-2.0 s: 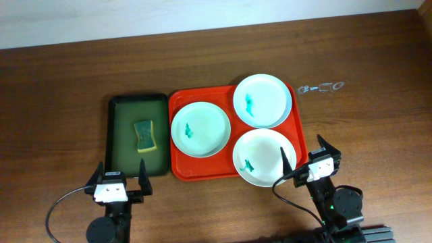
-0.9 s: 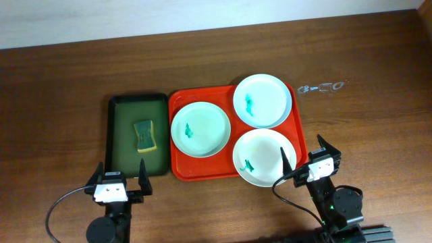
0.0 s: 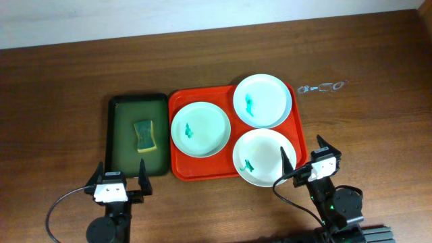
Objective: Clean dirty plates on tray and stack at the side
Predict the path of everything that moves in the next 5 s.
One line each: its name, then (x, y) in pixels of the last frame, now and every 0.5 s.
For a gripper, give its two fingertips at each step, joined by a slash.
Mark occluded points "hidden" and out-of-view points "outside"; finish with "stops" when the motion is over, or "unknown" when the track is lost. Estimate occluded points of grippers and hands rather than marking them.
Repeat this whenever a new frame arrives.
green and yellow sponge: (145, 136) (145, 136) (145, 136) (145, 136) (145, 136) (145, 136) (145, 136) (145, 136) (145, 136) (146, 136) (143, 127)
robot's left gripper: (103, 163)/(140, 160) (103, 162)/(140, 159) (97, 164)/(139, 166) (98, 128)/(139, 127) (122, 133)/(146, 128) (129, 133)/(150, 128) (130, 126)/(148, 122) (137, 133)/(155, 130) (138, 141)/(151, 138) (146, 136)/(146, 136) (142, 126)/(142, 126)
robot's right gripper: (283, 148)/(317, 137) (286, 157)/(320, 145) (294, 160)/(331, 149) (276, 138)/(287, 138) (237, 123)/(252, 119) (221, 125)/(230, 124) (227, 124)/(230, 124) (229, 126)/(233, 126) (229, 126)/(233, 126) (228, 125)/(234, 126) (227, 125)/(228, 126)

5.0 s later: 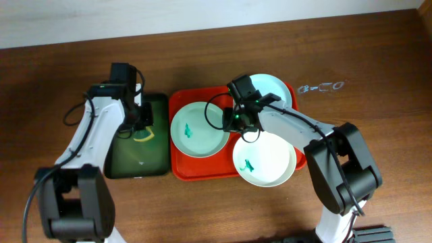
green and yellow sponge: (143, 127) (146, 114) (176, 113) (182, 124) (187, 132) (186, 128) (185, 124) (185, 121) (185, 119) (201, 129) (196, 135)
robot's left gripper: (142, 126)/(142, 126) (138, 113)/(138, 113) (177, 110)/(177, 110) (184, 122)/(184, 122) (192, 131)/(192, 131) (190, 117)/(190, 117) (188, 122)/(188, 122) (188, 126)/(188, 126) (195, 114)/(195, 114) (201, 126)/(201, 126) (188, 120)/(188, 120)
robot's right gripper: (227, 125)/(228, 126) (229, 136)/(230, 136) (228, 133)/(228, 133) (228, 132)/(228, 132) (229, 132)/(229, 132) (223, 132)/(233, 133) (229, 131)/(230, 131) (229, 131)/(229, 131) (228, 131)/(229, 131) (228, 131)/(229, 131) (221, 132)/(232, 133)

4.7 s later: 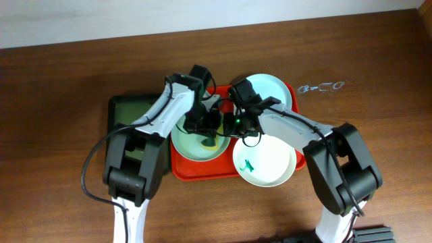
green and yellow sponge: (212, 136) (182, 133) (151, 130) (135, 128) (136, 129) (136, 129) (136, 130) hidden hidden hidden hidden
pale green plate: (200, 133) (200, 133) (200, 133) (199, 130) (197, 123) (194, 116) (174, 118) (150, 126) (138, 130) (127, 128) (129, 118)
robot's left gripper: (215, 136)/(215, 136) (176, 113)/(176, 113) (132, 119)/(132, 119) (128, 127)/(142, 126) (100, 98)/(133, 89) stops
robot's right gripper: (228, 131)/(228, 131) (220, 132)/(233, 133) (220, 132)/(233, 133) (220, 132)/(233, 134) (227, 133)/(228, 133) (233, 125)/(233, 125) (199, 118)/(199, 118) (176, 112)/(176, 112) (163, 113)/(163, 113) (133, 103)/(133, 103) (132, 101)/(132, 101)

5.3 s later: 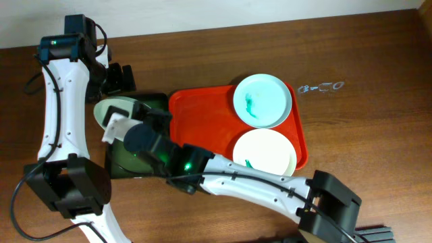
pale green plate: (127, 120) (184, 115) (201, 115) (202, 115) (202, 115) (201, 117) (214, 99) (256, 91) (308, 103) (332, 110) (332, 110)
robot's right gripper: (139, 103)/(139, 103) (232, 76)/(233, 76) (305, 92)/(318, 101) (220, 117)/(233, 118) (226, 118)/(232, 119) (228, 122)/(231, 123) (229, 111)/(229, 111) (347, 94)/(347, 94) (362, 123)/(362, 123) (342, 118)/(359, 130) (249, 118)/(273, 118)

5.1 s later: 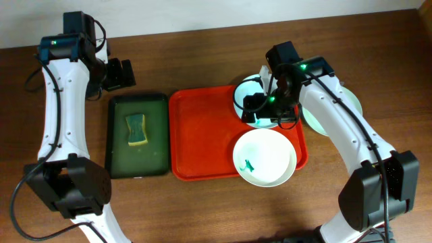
robot's left gripper: (100, 91)/(133, 82) (111, 105)/(140, 95) (127, 117)/(131, 115) (164, 150)/(164, 150) (169, 150)/(169, 150) (164, 125)/(164, 125) (158, 124)/(164, 123) stops
robot's right gripper: (243, 120)/(270, 120) (248, 118)/(279, 117) (248, 118)/(279, 117) (248, 118)/(279, 117) (248, 118)/(279, 117) (248, 118)/(279, 117) (245, 109)/(275, 108) (274, 102)/(283, 103) (296, 97)/(308, 99) (283, 101)/(293, 102) (279, 102)/(288, 103)

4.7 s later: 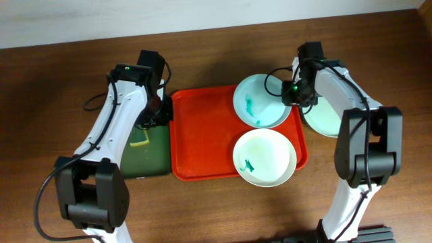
green and yellow sponge: (138, 130) (138, 130) (138, 130) (138, 130) (138, 130) (138, 130) (138, 130) (138, 130) (131, 115) (136, 107) (149, 108)
light blue plate: (263, 101) (259, 101) (242, 100) (224, 114) (213, 122) (213, 122) (214, 121) (214, 121) (215, 121) (215, 123) (213, 125)
robot's left gripper: (156, 125)/(165, 124) (154, 124)/(165, 123) (142, 121)/(157, 120) (117, 125)/(132, 122) (124, 127)/(138, 124) (130, 130)/(146, 127) (134, 132)/(144, 130) (136, 131)/(143, 130) (131, 117)/(131, 117) (136, 105)/(136, 105) (144, 109)/(144, 109)
robot's right gripper: (286, 102)/(291, 102) (278, 100)/(288, 100) (268, 103)/(268, 103) (236, 123)/(240, 124) (240, 119)/(244, 120) (240, 119)/(244, 120) (240, 119)/(244, 120) (237, 119)/(247, 120) (243, 122)/(243, 122) (243, 126)/(243, 126) (242, 127)/(242, 127)

